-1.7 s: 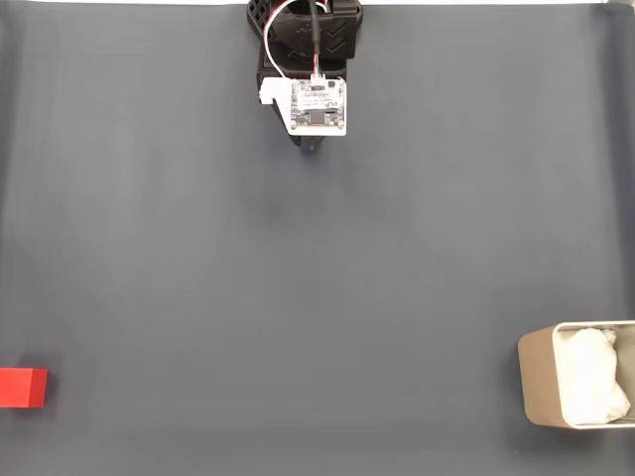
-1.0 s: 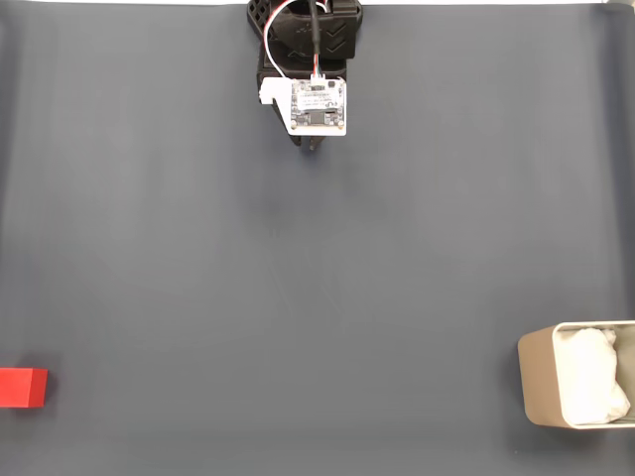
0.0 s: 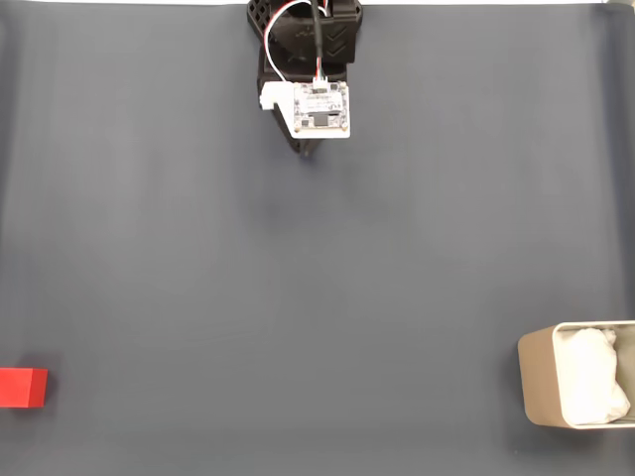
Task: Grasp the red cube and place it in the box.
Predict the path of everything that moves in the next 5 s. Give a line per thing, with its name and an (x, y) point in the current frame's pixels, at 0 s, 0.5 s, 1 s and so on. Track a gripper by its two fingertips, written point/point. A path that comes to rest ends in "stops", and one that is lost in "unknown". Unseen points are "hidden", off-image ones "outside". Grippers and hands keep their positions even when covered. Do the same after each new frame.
gripper: (313, 143)/(313, 143) (320, 158)/(320, 158) (316, 181)/(316, 181) (271, 225)/(271, 225) (166, 259)/(166, 259) (101, 293)/(100, 293) (63, 339)/(62, 340) (21, 354)/(0, 368) (9, 354)/outside (0, 364)/outside outside

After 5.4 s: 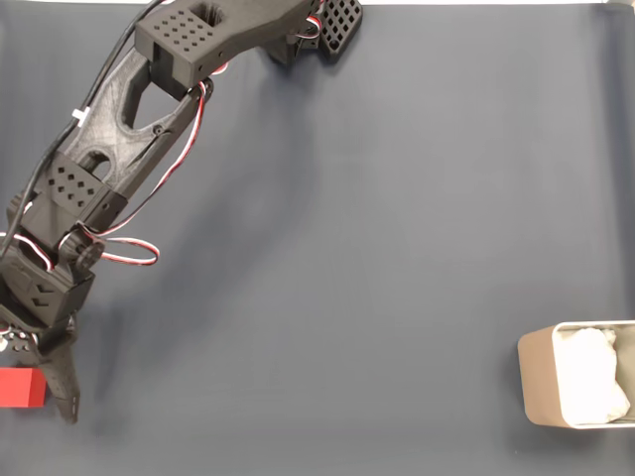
red cube: (22, 388) (23, 390) (26, 391) (29, 394) (31, 393) (33, 392) (76, 397) (178, 412) (326, 387) (507, 336) (591, 318)
gripper: (10, 377)/outside (24, 385)/outside (23, 394)/outside (27, 399)/outside (39, 391)/(20, 405) (46, 389)/(29, 403) (57, 391)/(41, 405) (138, 426)/(126, 443) (341, 400)/(343, 417) (501, 351)/(515, 365) (575, 329)/(595, 341)

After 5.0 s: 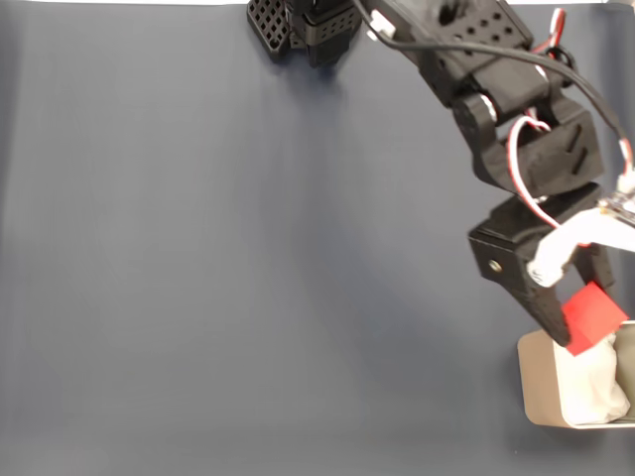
red cube: (591, 318) (623, 338) (620, 349) (617, 359) (614, 366) (610, 368) (592, 373) (579, 374) (579, 370) stops
gripper: (575, 329)/(595, 341) (612, 349)/(633, 361) (606, 358)/(626, 371) (610, 365)/(629, 378) (601, 376)/(619, 389) (602, 375)/(620, 389) (601, 376)/outside (602, 377)/outside (604, 382)/outside (603, 385)/outside (569, 397)/(569, 397)

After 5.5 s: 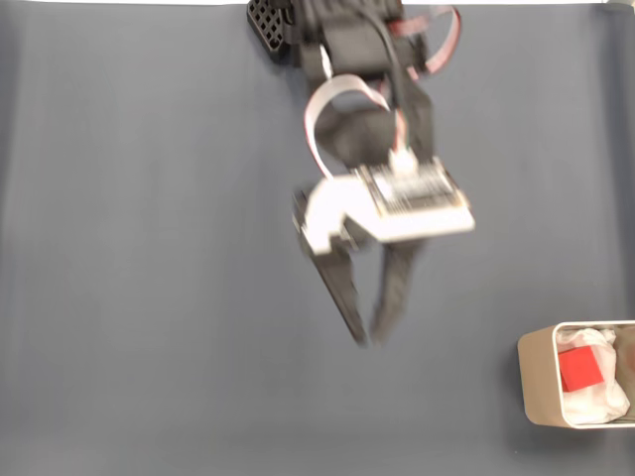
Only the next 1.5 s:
gripper: (384, 328)/(384, 328) (328, 197)/(328, 197) (320, 153)/(320, 153) (314, 118)/(314, 119)

